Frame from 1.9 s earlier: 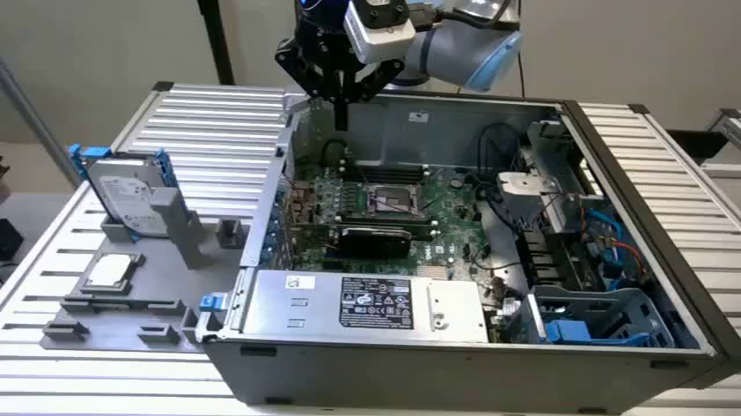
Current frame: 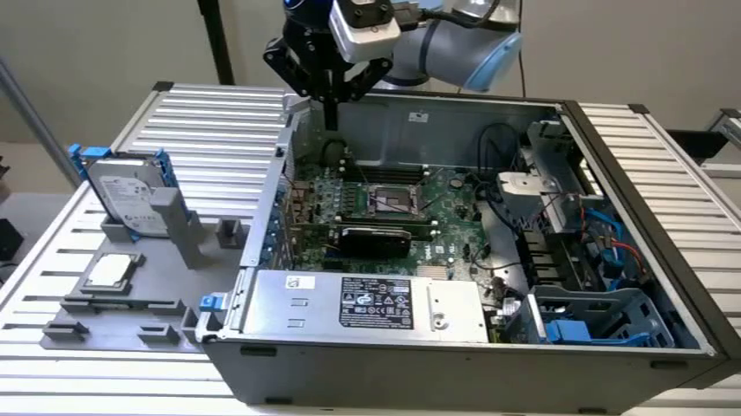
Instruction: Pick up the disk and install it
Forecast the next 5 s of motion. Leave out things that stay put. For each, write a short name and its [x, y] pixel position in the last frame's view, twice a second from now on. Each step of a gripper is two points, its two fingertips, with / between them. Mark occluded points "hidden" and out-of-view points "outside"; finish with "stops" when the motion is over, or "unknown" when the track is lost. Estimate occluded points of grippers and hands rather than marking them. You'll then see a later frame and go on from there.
gripper: [339, 126]/[339, 126] [319, 125]/[319, 125] [299, 123]/[299, 123] [279, 122]/[279, 122] [260, 119]/[260, 119] [240, 117]/[240, 117] [221, 115]/[221, 115] [201, 114]/[201, 114] [182, 113]/[182, 113] [163, 113]/[163, 113] [144, 113]/[144, 113]

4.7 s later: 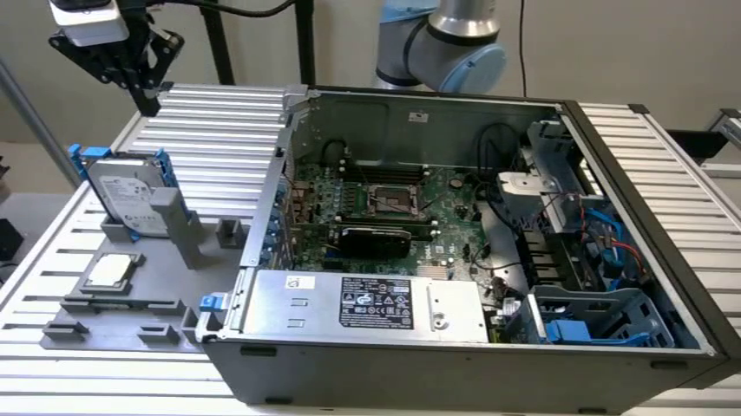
gripper: [155, 113]/[155, 113] [136, 113]/[136, 113] [117, 114]/[117, 114] [98, 115]/[98, 115] [84, 116]/[84, 116] stops

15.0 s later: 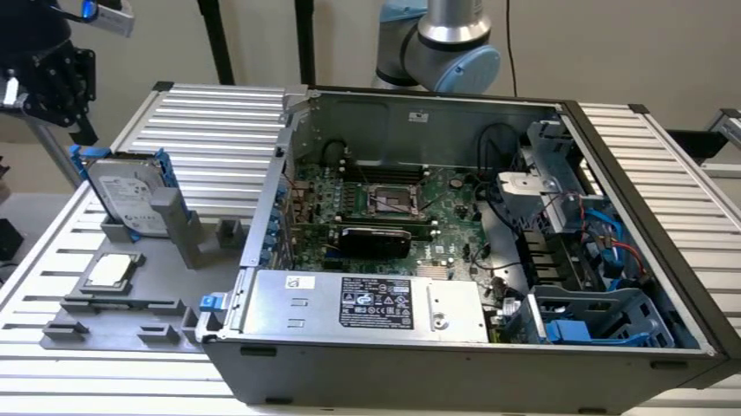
gripper: [89, 143]/[89, 143] [90, 143]/[90, 143] [103, 113]/[70, 156] [104, 113]/[71, 156] [105, 116]/[72, 159] [108, 122]/[76, 165] [111, 128]/[79, 171] [113, 133]/[82, 176] [115, 139]/[85, 183] [118, 145]/[88, 189] [120, 150]/[91, 194]

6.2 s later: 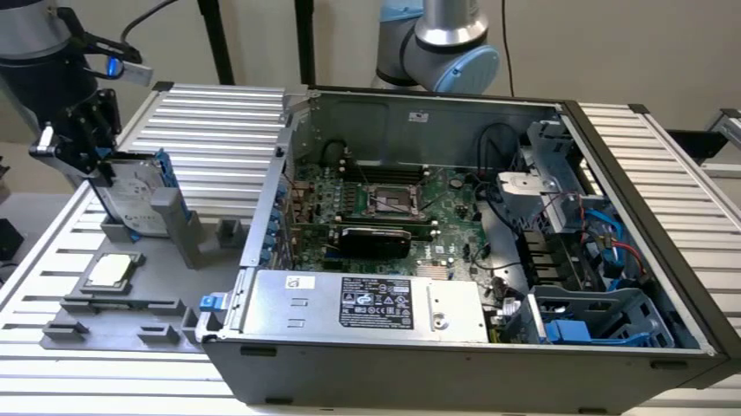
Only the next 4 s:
gripper: [120, 151]/[91, 195] [120, 152]/[91, 195] [110, 180]/[110, 180] stops

